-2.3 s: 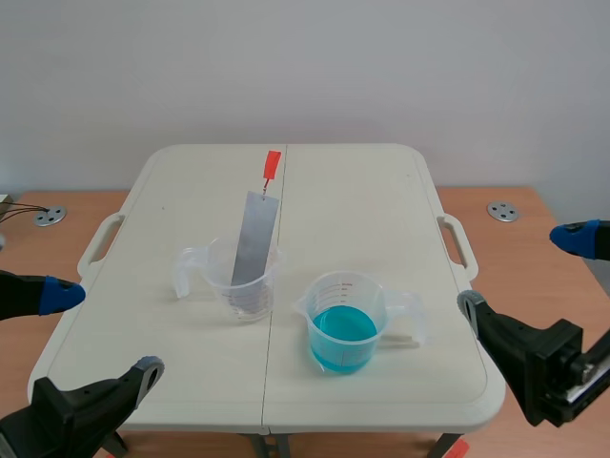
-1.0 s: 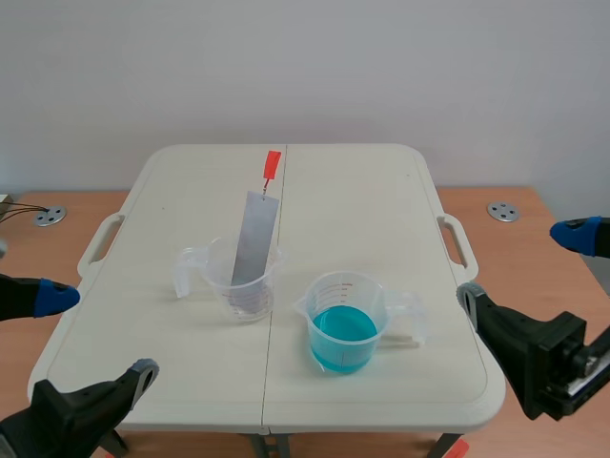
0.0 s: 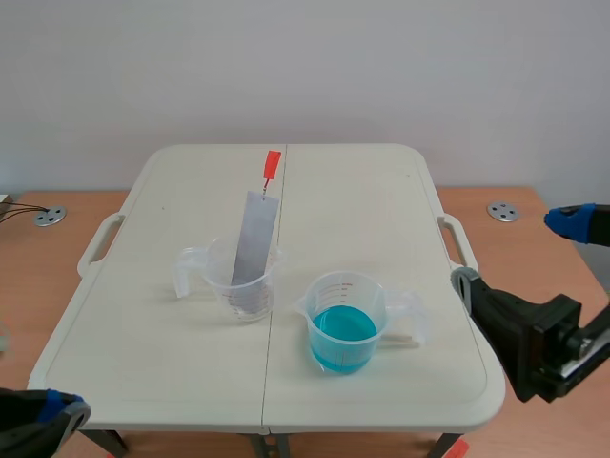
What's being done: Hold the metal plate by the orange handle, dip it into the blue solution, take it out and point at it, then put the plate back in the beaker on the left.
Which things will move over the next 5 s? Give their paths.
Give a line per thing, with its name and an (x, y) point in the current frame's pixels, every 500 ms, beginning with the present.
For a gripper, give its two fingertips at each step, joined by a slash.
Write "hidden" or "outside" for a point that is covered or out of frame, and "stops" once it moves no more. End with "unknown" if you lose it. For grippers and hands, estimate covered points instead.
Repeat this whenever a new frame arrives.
metal plate with orange handle: (255, 242) (255, 242) (255, 242) (255, 242) (255, 242) (255, 242) (255, 242) (255, 242) (251, 242) (244, 243) (235, 241)
robot's left gripper: (81, 408)/(81, 408) outside outside stops
robot's right gripper: (475, 273)/(563, 225) (420, 246)/(497, 210) (362, 197)/(431, 176) (299, 165)/(367, 155) (278, 149)/(345, 147) (235, 157)/(300, 157) (213, 159)/(279, 163) (228, 159)/(273, 165) (241, 160)/(258, 163) (248, 162)/(249, 162) (232, 169)/(232, 169)

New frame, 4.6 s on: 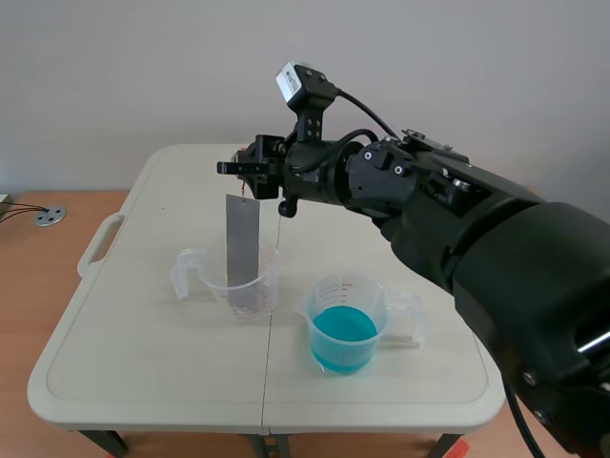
metal plate with orange handle: (243, 243) (233, 240) (224, 237) (213, 227) (201, 176) (219, 164) (255, 182) (315, 189) (354, 201) (358, 200) (362, 198)
robot's left gripper: outside outside outside outside outside outside (36, 432)/(36, 432) (96, 341)/(96, 341) (216, 305)/(216, 305) (263, 309)/(263, 309) (316, 300)/(316, 300)
robot's right gripper: (242, 162)/(242, 162) (232, 168)/(232, 168) (200, 168)/(200, 168) (179, 154)/(180, 154) (165, 81)/(166, 80) (185, 57)/(186, 56) (243, 80)/(244, 79) (307, 74)/(307, 73) (347, 96)/(347, 95) (361, 86)/(362, 85) (361, 88)/(362, 87)

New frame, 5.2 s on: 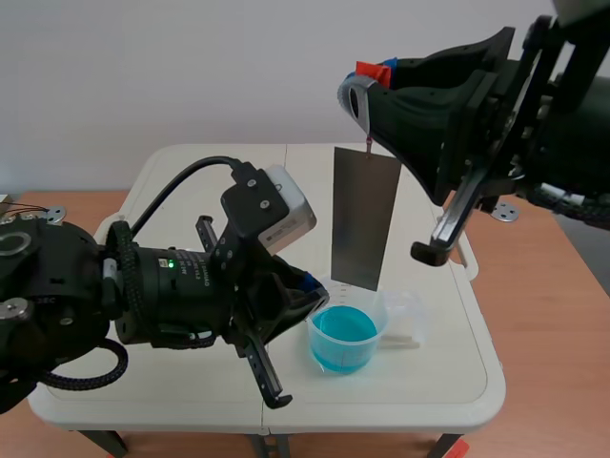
metal plate with orange handle: (363, 198) (363, 198) (364, 198) (367, 207) (371, 222) (364, 238) (350, 262) (353, 291) stops
robot's left gripper: (318, 297)/(318, 297) (312, 278)/(312, 278) (250, 283)/(250, 283) (77, 370)/(77, 370) outside outside outside outside stops
robot's right gripper: (361, 88)/(362, 87) (361, 88)/(362, 87) (361, 89)/(362, 88) (363, 91)/(364, 91) (379, 120)/(380, 120) (365, 152)/(366, 152) (352, 187)/(352, 187) (354, 221)/(354, 221) stops

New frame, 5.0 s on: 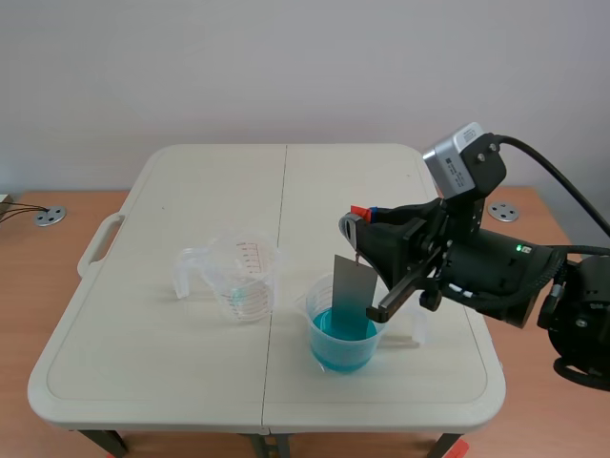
metal plate with orange handle: (353, 291) (353, 291) (350, 286) (354, 266) (369, 238) (378, 217) (386, 195) (387, 184) (386, 180) stops
robot's left gripper: outside outside outside outside outside outside (110, 298)/(110, 298) (224, 283)/(224, 283) (287, 279)/(287, 279) (317, 264)/(317, 264) (308, 262)/(308, 262)
robot's right gripper: (354, 223)/(354, 222) (354, 223)/(354, 222) (350, 222)/(350, 222) (354, 190)/(354, 189) (374, 146)/(375, 145) (396, 97)/(396, 97) (394, 76)/(394, 76) (393, 60)/(394, 60) stops

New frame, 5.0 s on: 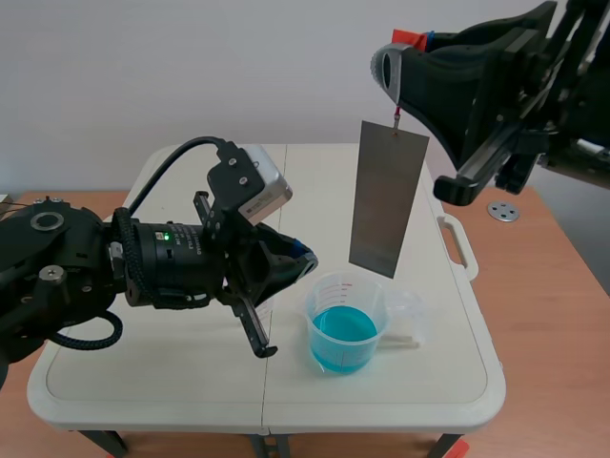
metal plate with orange handle: (386, 178) (387, 180) (387, 180) (387, 176) (379, 163) (331, 138) (280, 111) (256, 134) (233, 157) (228, 171) (226, 183)
robot's left gripper: (308, 262)/(308, 262) (276, 245)/(276, 245) (87, 260)/(87, 260) outside outside outside outside outside outside outside outside
robot's right gripper: (393, 61)/(394, 61) (393, 62)/(394, 62) (393, 64)/(393, 63) (393, 64)/(393, 63) (394, 37)/(395, 37) outside outside (229, 8)/(230, 7) (207, 51)/(208, 50) (201, 90)/(201, 90) (206, 99)/(206, 99)

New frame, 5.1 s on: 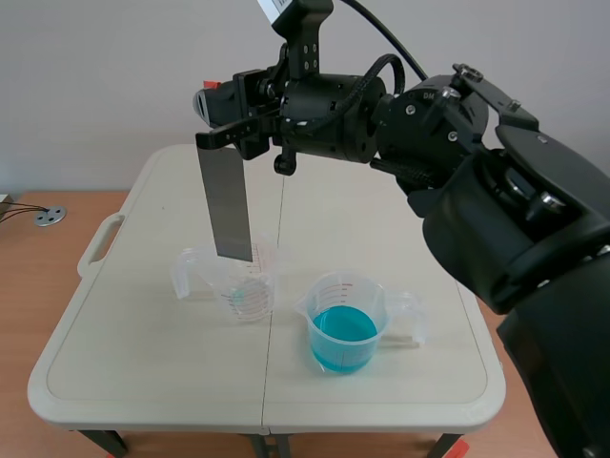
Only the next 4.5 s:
metal plate with orange handle: (226, 186) (231, 212) (235, 238) (241, 252) (248, 248) (254, 243) stops
robot's left gripper: outside outside outside outside outside outside outside outside/(24, 367) outside/(60, 242) (65, 177)/(139, 227)
robot's right gripper: (207, 101)/(207, 101) (223, 150)/(223, 150) (223, 185)/(224, 185) (220, 187)/(221, 187) (249, 166)/(272, 164) (244, 147)/(302, 144) (293, 156)/(351, 143) (323, 206)/(388, 173) (362, 241)/(433, 200) (359, 291)/(434, 242)

